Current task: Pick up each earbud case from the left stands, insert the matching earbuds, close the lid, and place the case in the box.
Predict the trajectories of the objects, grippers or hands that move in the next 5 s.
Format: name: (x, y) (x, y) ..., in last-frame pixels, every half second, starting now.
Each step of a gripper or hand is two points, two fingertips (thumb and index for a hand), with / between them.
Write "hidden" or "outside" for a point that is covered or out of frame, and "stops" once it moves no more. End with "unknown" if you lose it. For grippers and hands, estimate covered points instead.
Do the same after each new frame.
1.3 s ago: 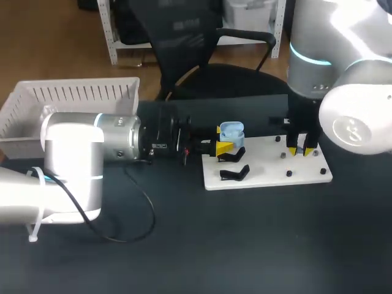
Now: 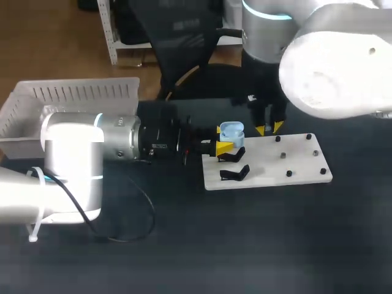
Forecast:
light blue earbud: (268, 126) (259, 124) (250, 123) (242, 125) (234, 127) (229, 128) stops
robot's right gripper: (266, 132)/(274, 130) (261, 126)/(269, 124) (243, 129)/(250, 125) (232, 129)/(239, 126) (228, 131)/(235, 128) (228, 132)/(234, 129) (227, 133)/(233, 130) stops

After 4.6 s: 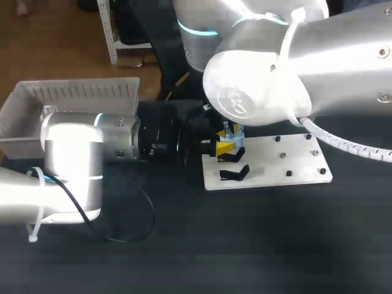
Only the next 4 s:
light blue earbud case: (232, 135) (232, 135) (232, 135) (232, 135) (232, 135) (232, 136) (209, 128) (140, 104) (89, 90)
hand on the left: outside outside outside outside (167, 89)/(157, 96) (156, 81)/(147, 89) (160, 86)/(152, 95) (160, 92)/(152, 100) (159, 92)/(150, 100)
robot's left gripper: (232, 137)/(232, 145) (232, 137)/(232, 145) (232, 137)/(232, 145) (232, 137)/(232, 145) (232, 137)/(232, 145) (232, 137)/(232, 145) (220, 129)/(220, 137) (137, 105)/(139, 112) (75, 85)/(80, 91)
robot's right gripper: (227, 135)/(233, 132) (226, 135)/(232, 132) (220, 135)/(235, 128) (225, 118)/(260, 108) (237, 119)/(276, 111) (238, 130)/(277, 121) (259, 102)/(301, 100) (272, 103)/(314, 104) (272, 104)/(314, 104)

